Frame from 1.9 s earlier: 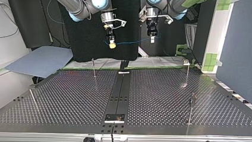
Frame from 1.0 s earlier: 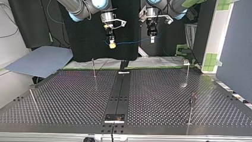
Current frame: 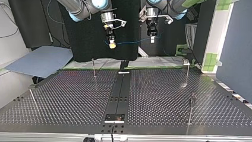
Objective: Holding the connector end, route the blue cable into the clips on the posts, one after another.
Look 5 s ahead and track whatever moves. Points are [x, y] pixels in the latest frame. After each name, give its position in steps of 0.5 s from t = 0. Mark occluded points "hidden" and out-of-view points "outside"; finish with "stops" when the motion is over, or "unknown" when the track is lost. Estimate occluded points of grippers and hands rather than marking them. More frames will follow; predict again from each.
blue cable: [138, 42] [138, 42] [138, 42] [138, 42] [138, 42] [138, 42] [138, 41] [138, 40] [138, 39] [138, 37] [137, 37]
robot's left gripper: [152, 43] [152, 43] [152, 43] [152, 43] [152, 43] [152, 43] [152, 43] [153, 43] [153, 43] [150, 40] [150, 37]
robot's right gripper: [114, 46] [114, 46] [114, 46] [114, 46] [114, 46] [114, 46] [114, 46] [114, 46] [117, 40] stops

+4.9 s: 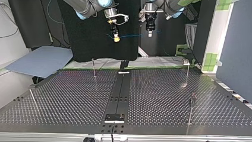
blue cable: [137, 35] [137, 42] [137, 48] [137, 55] [144, 57] [151, 61] [158, 67] [165, 73] [170, 78] [171, 82] [166, 85]
robot's left gripper: [150, 37] [151, 38] [152, 40] [155, 45] [165, 55] [176, 62] [187, 73] [201, 83] [216, 91] [216, 97] [209, 100]
robot's right gripper: [118, 40] [112, 47] [110, 59] [115, 68] [119, 68] [122, 66] [127, 71] [128, 80] [128, 82] [126, 86] [120, 89]

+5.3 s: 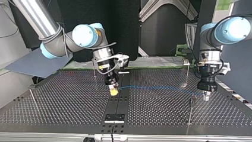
blue cable: [163, 87] [162, 87] [161, 87] [161, 87] [158, 87] [154, 95] [152, 94] [154, 92] [155, 92] [155, 94] [156, 96]
robot's left gripper: [206, 101] [207, 102] [206, 105] [207, 107] [204, 111] [202, 113] [203, 114] [212, 117] [210, 111] [197, 98] [196, 88]
robot's right gripper: [116, 91] [114, 92] [113, 92] [110, 94] [105, 96] [96, 101] [93, 102] [95, 101] [97, 100] [98, 100] [99, 99]

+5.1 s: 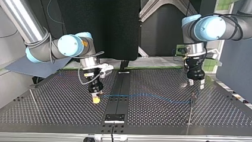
robot's left gripper: [197, 88] [192, 84] [199, 81] [200, 87] [196, 83] [194, 77] [193, 82] [195, 89] [195, 87] [193, 85] [191, 85]

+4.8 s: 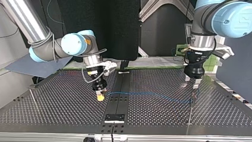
blue cable: [159, 95] [159, 95] [159, 95] [159, 95] [159, 95] [159, 95] [159, 95] [159, 94] [160, 93] [161, 92] [162, 91]
robot's left gripper: [192, 85] [190, 84] [184, 86] [183, 97] [180, 102] [177, 108] [177, 110] [180, 110] [179, 110] [167, 104] [152, 93]
robot's right gripper: [103, 96] [103, 96] [103, 96] [103, 96] [103, 96] [103, 96] [104, 96] [104, 96] [104, 95] [106, 89] [107, 82]

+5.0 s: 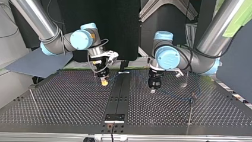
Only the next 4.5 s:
blue cable: [162, 91] [161, 84] [161, 82] [162, 80] [161, 79] [160, 78] [160, 76] [159, 76] [157, 75] [151, 78]
robot's left gripper: [152, 93] [140, 78] [135, 73] [135, 70] [134, 66] [133, 62] [130, 55] [128, 50] [126, 50] [118, 53]
robot's right gripper: [107, 82] [110, 74] [112, 70] [113, 66] [113, 61] [113, 56] [110, 52] [105, 52] [99, 52] [94, 47]

